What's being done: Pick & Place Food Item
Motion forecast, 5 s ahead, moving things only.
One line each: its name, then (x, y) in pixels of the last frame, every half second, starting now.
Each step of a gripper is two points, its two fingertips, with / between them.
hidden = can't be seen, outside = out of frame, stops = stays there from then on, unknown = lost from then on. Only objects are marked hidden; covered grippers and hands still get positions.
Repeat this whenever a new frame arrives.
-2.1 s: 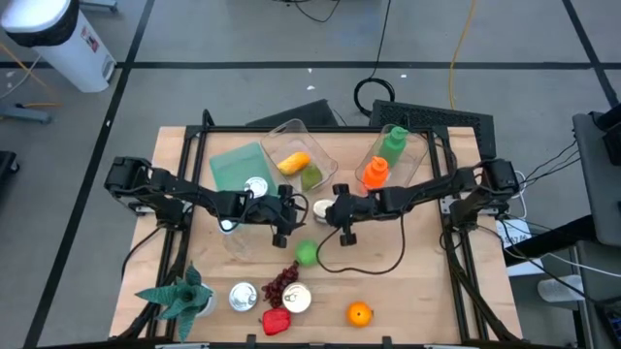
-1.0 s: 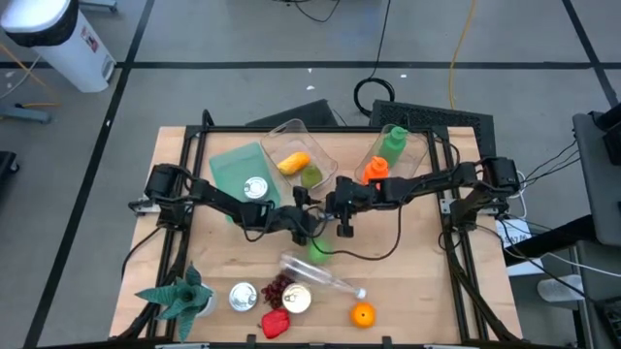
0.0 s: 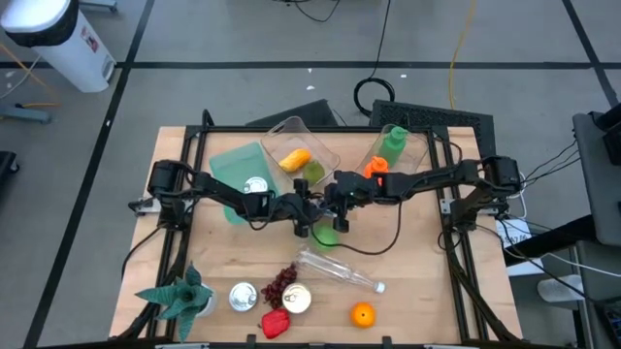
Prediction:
robot's right gripper: (319, 206)/(319, 206) (339, 203)/(339, 203) (331, 215)/(331, 215) (330, 206)/(330, 206) (330, 204)/(330, 204) (327, 203)/(327, 203) (327, 207)/(327, 207) stops

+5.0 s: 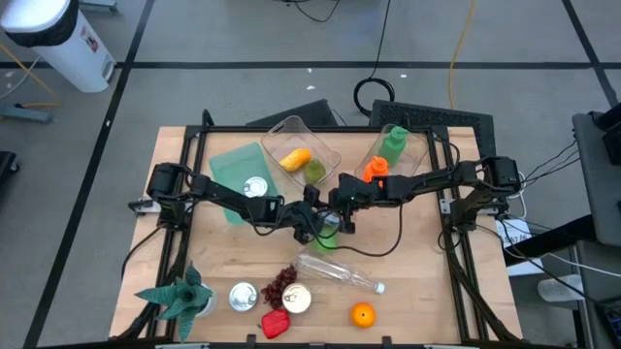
blue-labelled tin can: (329, 217) (325, 214) (325, 210) (308, 189) (275, 171) (259, 172) (254, 178) (255, 180) stops
robot's left gripper: (329, 203)/(326, 215) (326, 201)/(324, 212) (325, 198)/(323, 208) (306, 183)/(307, 193) (264, 164)/(270, 174) (246, 166)/(252, 177) (243, 170)/(249, 181) (246, 176)/(250, 187) (248, 175)/(251, 185) (248, 185)/(251, 196) (243, 184)/(245, 194)
robot's right gripper: (326, 210)/(326, 210) (329, 199)/(329, 199) (340, 201)/(340, 201) (343, 202)/(343, 202) (347, 207)/(347, 207) (347, 212)/(347, 212) (362, 213)/(362, 213) stops

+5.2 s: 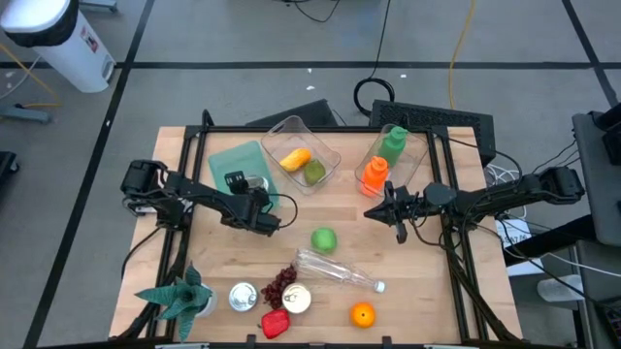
robot's left gripper: (239, 180)/(242, 190) (237, 172)/(241, 183) (237, 176)/(242, 194) (242, 178)/(246, 201) (237, 174)/(243, 190) (232, 182)/(233, 184) (228, 220)/(228, 220) (223, 206)/(223, 207) (240, 205)/(240, 205) (240, 201)/(240, 202) (240, 198)/(240, 199)

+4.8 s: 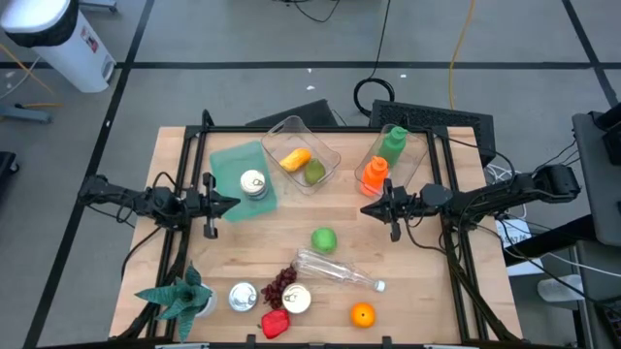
robot's right gripper: (360, 210)/(360, 210) (360, 211)/(360, 211) (360, 211)/(360, 211) (360, 211)/(360, 211) (367, 235)/(367, 235) (385, 275)/(385, 272) (380, 294)/(382, 277) (376, 292)/(377, 276) (380, 296)/(381, 281) (375, 297)/(377, 282) (376, 293)/(377, 286)

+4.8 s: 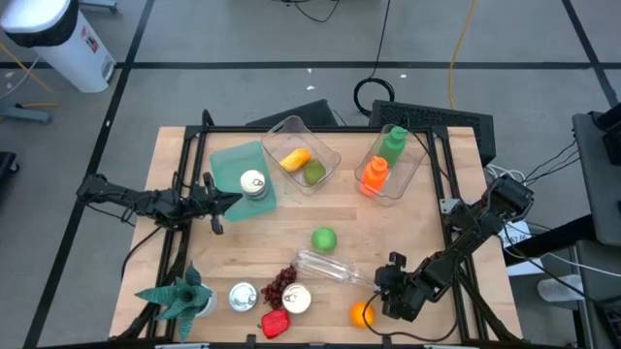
clear plastic bottle: (335, 270) (336, 275) (330, 252) (324, 228) (314, 216) (311, 213) (310, 212) (309, 211) stops
robot's left gripper: (242, 195)/(243, 196) (242, 195)/(243, 196) (242, 195)/(243, 196) (240, 204)/(240, 206) (244, 196)/(239, 217) (260, 177)/(263, 200) (265, 181)/(263, 200) (281, 197)/(274, 217) (283, 208)/(274, 228) (283, 208)/(275, 229) (286, 211)/(280, 234)
robot's right gripper: (374, 292)/(376, 281) (382, 291)/(382, 283) (403, 244)/(403, 235) (384, 223)/(383, 214) (368, 216)/(368, 207) (361, 203)/(360, 194) (366, 203)/(365, 195) (364, 202)/(363, 194) (365, 195)/(364, 187) (366, 191)/(367, 183) (364, 188)/(366, 180)

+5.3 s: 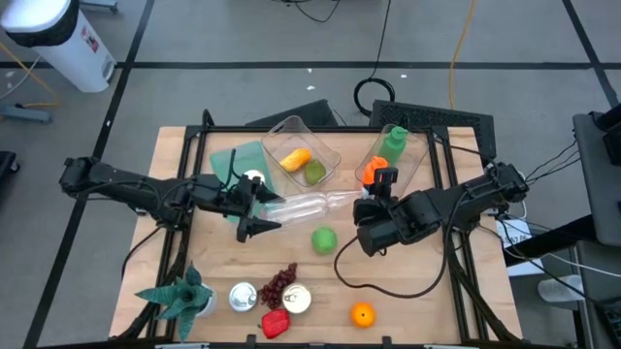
robot's left gripper: (286, 210)/(281, 233) (286, 212)/(283, 230) (287, 211)/(281, 230) (287, 208)/(281, 228) (287, 206)/(282, 226) (287, 210)/(281, 230) (287, 209)/(282, 229) (286, 209)/(282, 228) (286, 209)/(282, 229) (285, 204)/(279, 229) (263, 199)/(256, 225)

